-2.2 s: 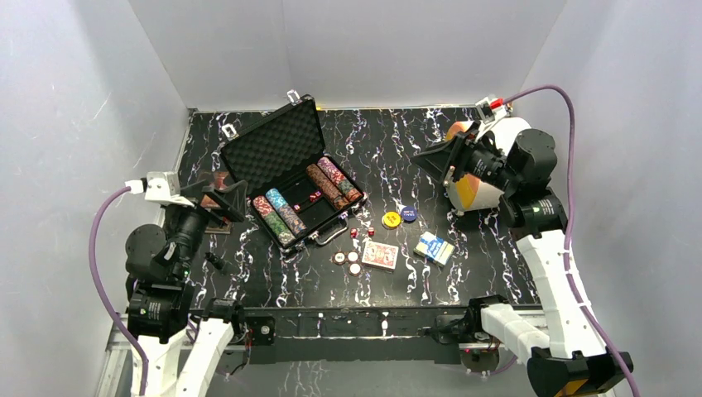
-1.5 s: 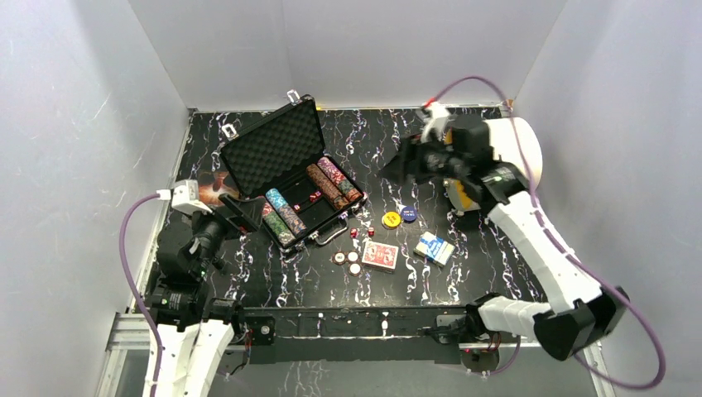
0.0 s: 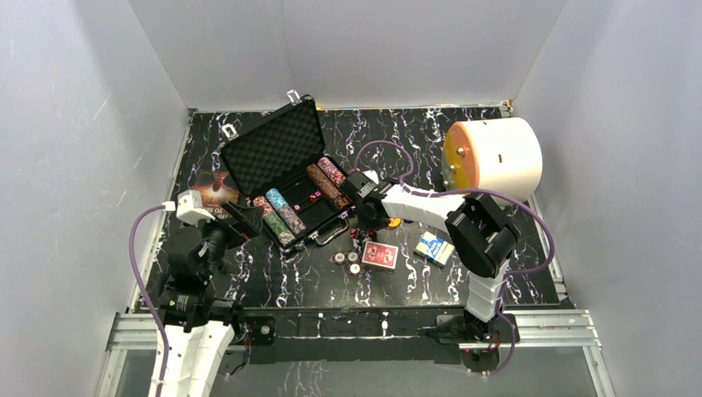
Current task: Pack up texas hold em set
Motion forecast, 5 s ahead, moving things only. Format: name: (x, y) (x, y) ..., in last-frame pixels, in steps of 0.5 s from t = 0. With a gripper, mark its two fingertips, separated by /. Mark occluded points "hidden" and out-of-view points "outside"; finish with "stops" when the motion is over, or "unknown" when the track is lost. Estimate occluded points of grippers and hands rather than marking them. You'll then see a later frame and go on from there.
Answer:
red die: (370, 231) (370, 231) hidden hidden hidden hidden hidden hidden hidden (304, 203) (304, 203)
robot's left gripper: (236, 217)/(261, 207) (235, 218)/(260, 208) (231, 220)/(256, 209) (221, 224)/(248, 211) stops
robot's right gripper: (367, 230)/(376, 228) (368, 228)/(374, 227) (334, 195)/(340, 193) (306, 201)/(312, 199) (303, 202)/(309, 200) (303, 202)/(308, 200) (302, 202)/(307, 200) (299, 203)/(308, 199) (299, 202)/(309, 198) (292, 197)/(306, 192) (284, 206)/(304, 200)

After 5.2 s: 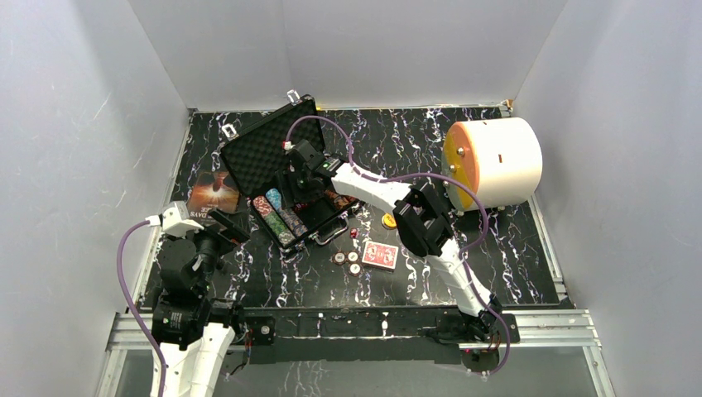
robot's right gripper: (283, 206)/(302, 200) (285, 203)/(307, 197) (283, 203)/(306, 197) (284, 202)/(307, 196) (285, 204)/(309, 198) (284, 205)/(307, 200) (284, 206)/(306, 201) (282, 206)/(305, 201) (282, 205)/(305, 201) (285, 202)/(309, 197) (335, 206)/(354, 202)

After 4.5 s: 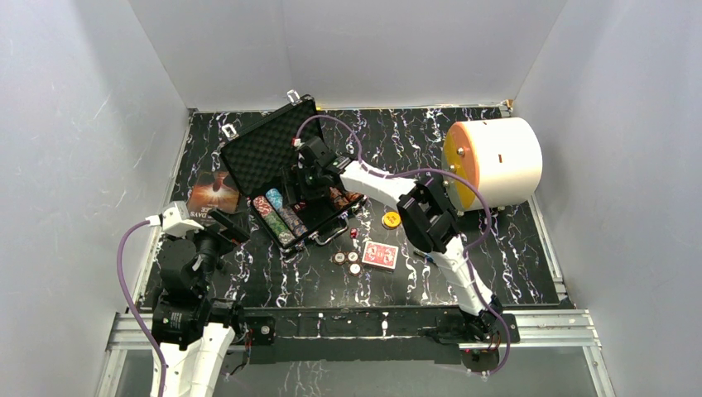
robot's left gripper: (218, 224)/(245, 211) (218, 224)/(245, 211) (217, 224)/(244, 211) (227, 221)/(254, 213) (232, 220)/(260, 214) (232, 220)/(259, 214) stops
robot's right gripper: (284, 203)/(308, 198) (322, 200)/(341, 195) (357, 226)/(377, 223) (355, 228)/(371, 227) (347, 230)/(361, 228) (352, 231)/(360, 230) (349, 231)/(360, 229) (349, 228)/(358, 226) (351, 225)/(356, 224) (312, 193)/(317, 191) (301, 193)/(306, 191)

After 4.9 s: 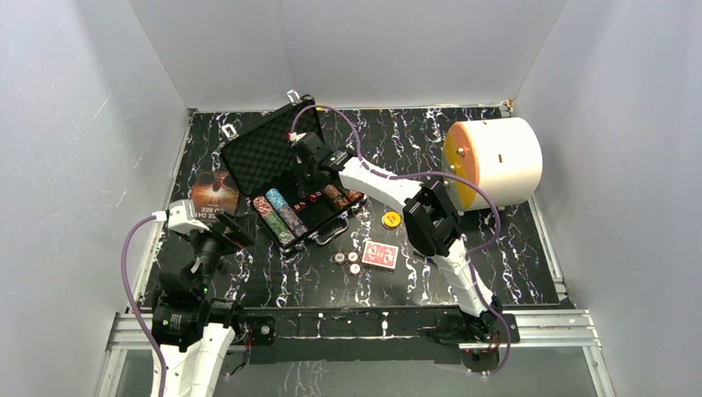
robot's left gripper: (227, 220)/(254, 213) (226, 220)/(254, 212) (226, 220)/(254, 212) (226, 220)/(254, 212) (226, 220)/(254, 212) (239, 217)/(266, 211) (280, 181)/(300, 179) (303, 186)/(312, 189) (307, 199)/(312, 202) stops
robot's right gripper: (301, 193)/(306, 191) (305, 195)/(310, 193) (305, 196)/(310, 194) (305, 198)/(310, 196) (302, 199)/(312, 195) (302, 194)/(313, 189) (359, 196)/(371, 195) (370, 222)/(382, 221) stops

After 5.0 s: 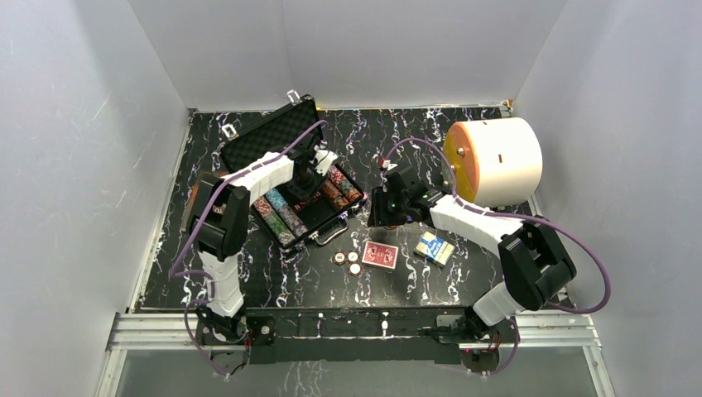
robot's left gripper: (305, 199)/(309, 203) (304, 196)/(311, 202) (304, 195)/(310, 200) (304, 195)/(309, 199) (305, 198)/(310, 202) (305, 196)/(310, 200) (305, 189)/(315, 197) (310, 194)/(311, 195) (310, 200)/(311, 200) (309, 200)/(312, 201) (303, 168)/(320, 177)

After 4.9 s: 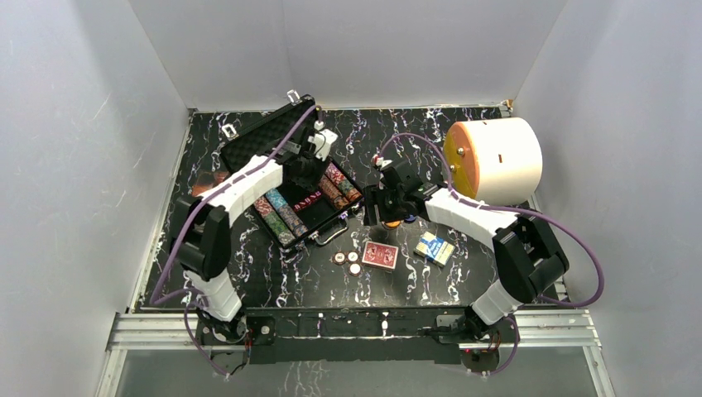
red card deck: (380, 254) (380, 254) (380, 254) (380, 254) (379, 255) (377, 262) (377, 258) (372, 256) (360, 255) (350, 254) (349, 251)
robot's left gripper: (309, 179)/(317, 185) (294, 176)/(322, 185) (285, 212)/(312, 207) (279, 220)/(305, 210) (282, 220)/(305, 206) (283, 220)/(303, 204) (285, 225)/(305, 209) (288, 236)/(307, 219) (307, 242)/(320, 225) (334, 240)/(341, 231) (343, 247)/(344, 246)
robot's right gripper: (365, 222)/(386, 218) (368, 231)/(393, 220) (365, 261)/(382, 241) (377, 264)/(387, 238) (377, 266)/(384, 244) (376, 273)/(383, 248) (379, 273)/(386, 245) (380, 270)/(385, 249) (367, 260)/(371, 237) (358, 267)/(359, 243) (357, 267)/(358, 244)

